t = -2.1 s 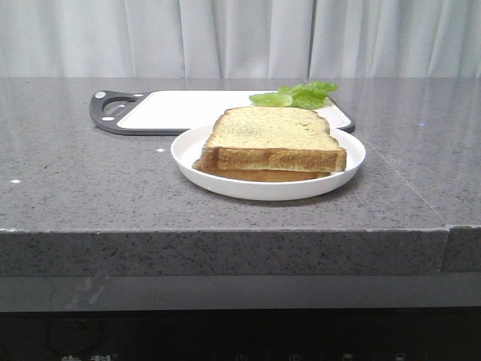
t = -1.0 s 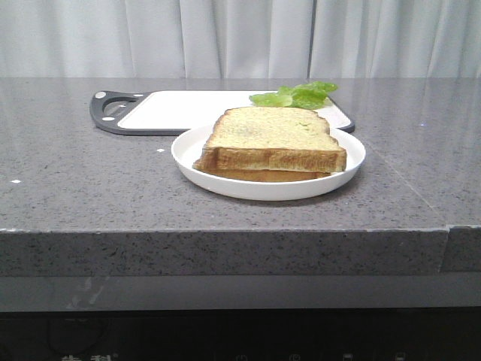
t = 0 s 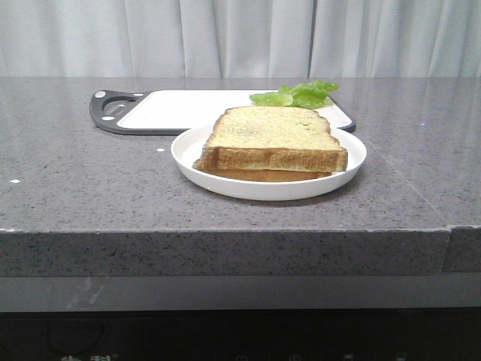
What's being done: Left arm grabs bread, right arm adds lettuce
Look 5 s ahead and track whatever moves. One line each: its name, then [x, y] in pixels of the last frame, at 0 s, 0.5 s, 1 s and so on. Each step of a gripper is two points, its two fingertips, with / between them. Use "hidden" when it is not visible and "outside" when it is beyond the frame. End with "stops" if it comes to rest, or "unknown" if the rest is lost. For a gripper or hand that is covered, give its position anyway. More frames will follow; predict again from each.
slice of toasted bread: [273, 139] [273, 139] [273, 139] [273, 139] [273, 139] [273, 139] [275, 138] [261, 112] [236, 68] [162, 60] [85, 53]
robot's left gripper: outside outside outside outside [117, 74]/[174, 46] [223, 120]/[278, 101] [237, 136]/[274, 124] [252, 127]/[257, 126] [226, 26]/[231, 24] outside outside

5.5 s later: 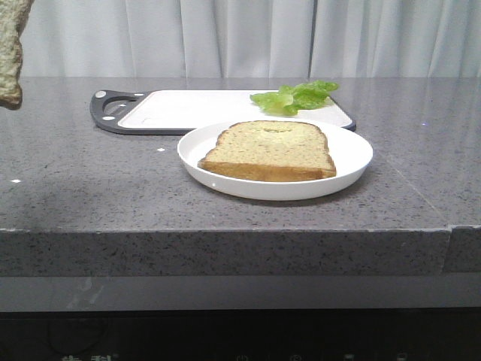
slice of toasted bread: [5, 45] [5, 47] [4, 51] [3, 54] [3, 55] [4, 53] [5, 49] stops
green lettuce leaf: [295, 98] [295, 98] [295, 98] [294, 98] [290, 98] [291, 79] [293, 52] [288, 78] [283, 121] [281, 133] [281, 134]
robot's right gripper: outside [385, 24]/[425, 24] [312, 63]/[341, 62] [296, 91]/[323, 89] [297, 101]/[314, 100] [304, 92]/[309, 91] [315, 39]/[321, 39] [313, 65]/[320, 66] [309, 105]/[317, 106] [296, 104]/[329, 109] [312, 35]/[347, 42]

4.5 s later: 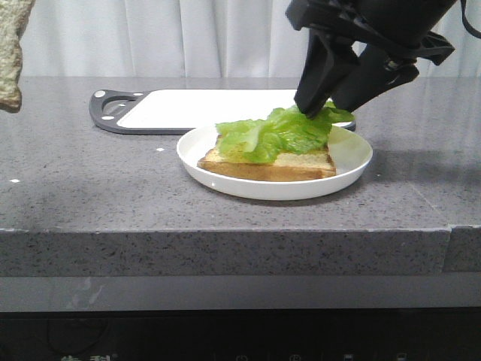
slice of toasted bread: [5, 47] [5, 47] [6, 47] [85, 4] [255, 29] [302, 59] [284, 106] [283, 114] stops
robot's left gripper: outside outside outside outside outside [254, 39]/[257, 34] [254, 98]/[257, 94] [249, 126]/[263, 104] [211, 114]/[235, 69] [180, 55]/[186, 42] [132, 11]/[132, 11]
robot's right gripper: [296, 104]/[330, 109] [315, 31]/[348, 37] outside outside outside outside stops

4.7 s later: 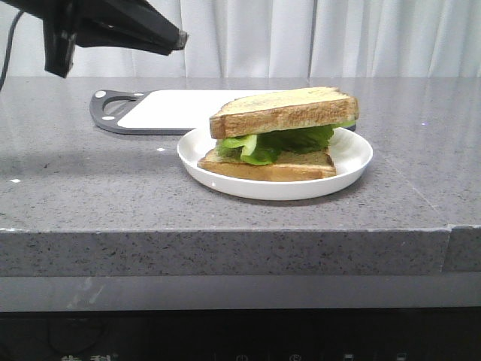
robot's left gripper: [182, 46]/[182, 46] outside outside outside outside outside outside outside stops

